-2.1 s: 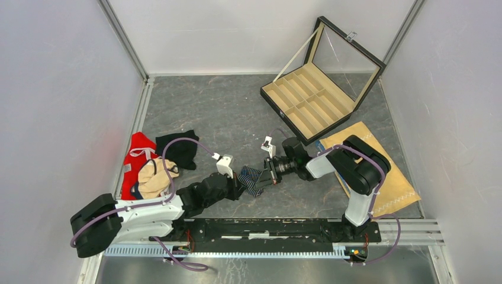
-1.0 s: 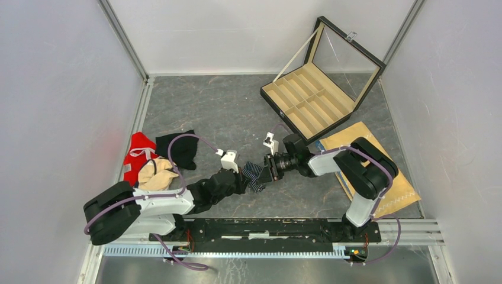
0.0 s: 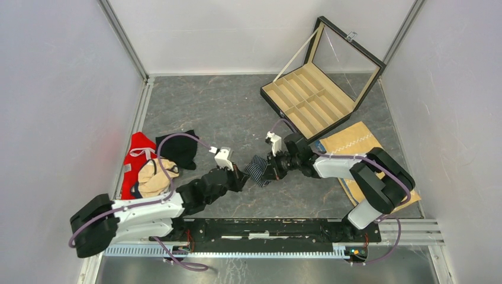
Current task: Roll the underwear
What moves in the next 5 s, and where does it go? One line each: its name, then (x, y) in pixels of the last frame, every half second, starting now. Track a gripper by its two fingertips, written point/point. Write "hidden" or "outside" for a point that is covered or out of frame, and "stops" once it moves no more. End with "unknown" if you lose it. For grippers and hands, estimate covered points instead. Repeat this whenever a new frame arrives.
navy striped underwear: (259, 171) (249, 190) (250, 188) (250, 188) (251, 188) (252, 188) (252, 187) hidden (250, 184) stops
robot's left gripper: (249, 174)/(249, 174) (247, 177)/(247, 177) (248, 186)/(248, 186) (251, 183)/(251, 183) (251, 182)/(251, 182) (251, 182)/(251, 182) (251, 182)/(251, 182) (249, 181)/(249, 181) (244, 179)/(244, 179) (245, 183)/(245, 183) (249, 179)/(249, 179)
robot's right gripper: (262, 179)/(262, 179) (254, 196)/(254, 196) (255, 193)/(255, 193) (254, 190)/(257, 188) (260, 179)/(267, 173) (251, 189)/(260, 175) (251, 197)/(258, 183) (252, 189)/(252, 188) (254, 186)/(254, 186) stops

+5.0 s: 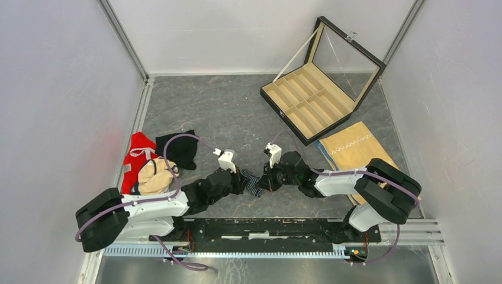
navy striped underwear: (252, 184) (254, 183) (255, 182) (255, 182) (255, 182) (263, 165) (294, 116) (316, 90) (316, 83) (313, 78) (312, 79)
robot's left gripper: (249, 178)/(249, 178) (252, 176)/(252, 176) (252, 176)/(252, 176) (252, 176)/(252, 176) (252, 176)/(252, 176) (242, 166)/(246, 166) (230, 174)/(240, 175) (229, 177)/(240, 178) (226, 175)/(238, 175) (223, 172)/(234, 172) (225, 171)/(236, 171)
robot's right gripper: (257, 185)/(257, 185) (257, 186)/(262, 182) (257, 184)/(268, 171) (253, 185)/(261, 176) (253, 183)/(255, 182) (264, 173)/(264, 173) (301, 110)/(302, 110) (327, 97)/(329, 96) (318, 78)/(319, 77) (312, 78)/(313, 77) (313, 84)/(314, 83)

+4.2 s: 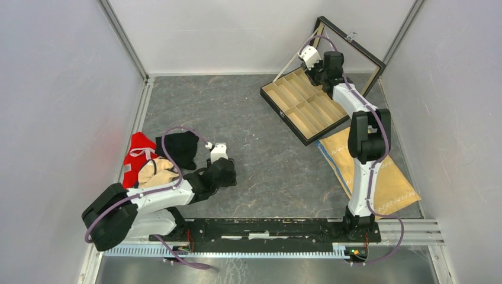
black underwear: (178, 149) (178, 149) (178, 149) (178, 149) (178, 149) (178, 149) (178, 149) (178, 149) (185, 145) (240, 147) (249, 159)
robot's left gripper: (223, 174)/(235, 174) (224, 171)/(235, 171) (226, 170)/(237, 170) (227, 170)/(238, 170) (227, 169)/(239, 169) (213, 162)/(229, 160) (192, 159)/(210, 152) (175, 155)/(190, 145) (183, 143)/(183, 143) (232, 142)/(232, 142) (218, 173)/(228, 170)
robot's right gripper: (314, 74)/(315, 73) (313, 81)/(314, 80) (312, 85)/(314, 82) (310, 82)/(320, 73) (312, 62)/(325, 53) (291, 108)/(303, 103) (287, 173)/(300, 163) (291, 176)/(304, 165) (293, 176)/(307, 166) (299, 167)/(317, 158) (295, 174)/(314, 165)

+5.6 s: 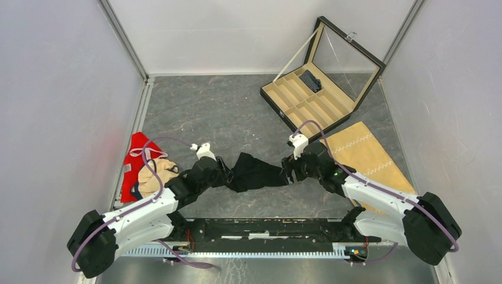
black underwear: (256, 173) (256, 173) (256, 173) (257, 170) (260, 163) (262, 157) stops
robot's left gripper: (226, 174)/(233, 173) (228, 173)/(233, 172) (230, 173)/(233, 172) (235, 158)/(235, 158) (227, 130)/(228, 130) (216, 182)/(229, 174) (212, 152)/(228, 144) (216, 142)/(228, 136) (221, 138)/(232, 132) (225, 135)/(233, 131) (231, 134)/(232, 134)
robot's right gripper: (281, 174)/(294, 165) (285, 172)/(293, 167) (286, 171)/(289, 170) (288, 155)/(288, 155) (305, 128)/(305, 128) (304, 180)/(314, 178) (299, 157)/(314, 156) (296, 145)/(307, 147) (293, 144)/(303, 146) (294, 143)/(299, 144) (296, 143)/(296, 143)

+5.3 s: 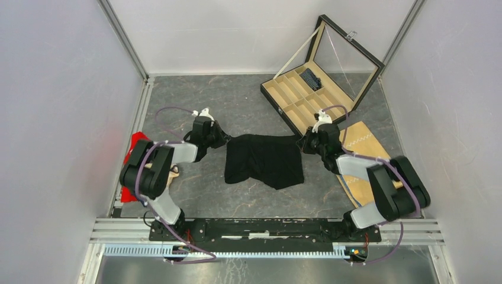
black underwear: (264, 160) (269, 165) (271, 171) (274, 177) (276, 181) (276, 181) (275, 180) (271, 176) (266, 173) (261, 169) (257, 167)
robot's left gripper: (230, 138)/(230, 138) (214, 123)/(214, 123) (204, 150)/(204, 150) (217, 161)/(217, 161) (213, 148)/(222, 144) (251, 146)/(252, 146) (255, 158)/(255, 158) (243, 151)/(243, 151) (236, 155)/(242, 154) (234, 145)/(240, 144) (231, 140)/(243, 138)
robot's right gripper: (298, 142)/(298, 142) (309, 131)/(309, 131) (313, 151)/(313, 151) (306, 164)/(306, 164) (309, 156)/(314, 155) (315, 151)/(316, 151) (311, 165)/(312, 165) (313, 169)/(315, 168) (303, 177)/(303, 177) (298, 186)/(298, 186) (303, 172)/(314, 170)

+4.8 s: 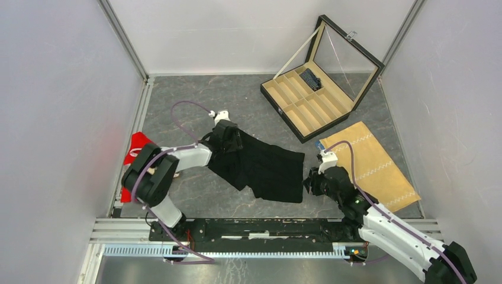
black underwear: (257, 167) (257, 167) (257, 167) (259, 167) (262, 166) (263, 166) (263, 166) stops
robot's left gripper: (230, 143)/(241, 141) (250, 156)/(263, 159) (262, 173)/(275, 178) (272, 176)/(285, 182) (293, 189)/(306, 198) (298, 204)/(307, 212) (299, 205)/(305, 210) (301, 208)/(301, 208) (303, 206)/(303, 206) (293, 193)/(293, 193) (266, 172)/(266, 172)
robot's right gripper: (303, 182)/(308, 181) (306, 159)/(317, 159) (300, 160)/(308, 160) (299, 158)/(300, 158) (306, 167)/(306, 167) (308, 167)/(308, 167) (308, 168)/(308, 168) (311, 167)/(311, 167) (317, 165)/(317, 165) (315, 154)/(315, 154) (293, 145)/(293, 145)

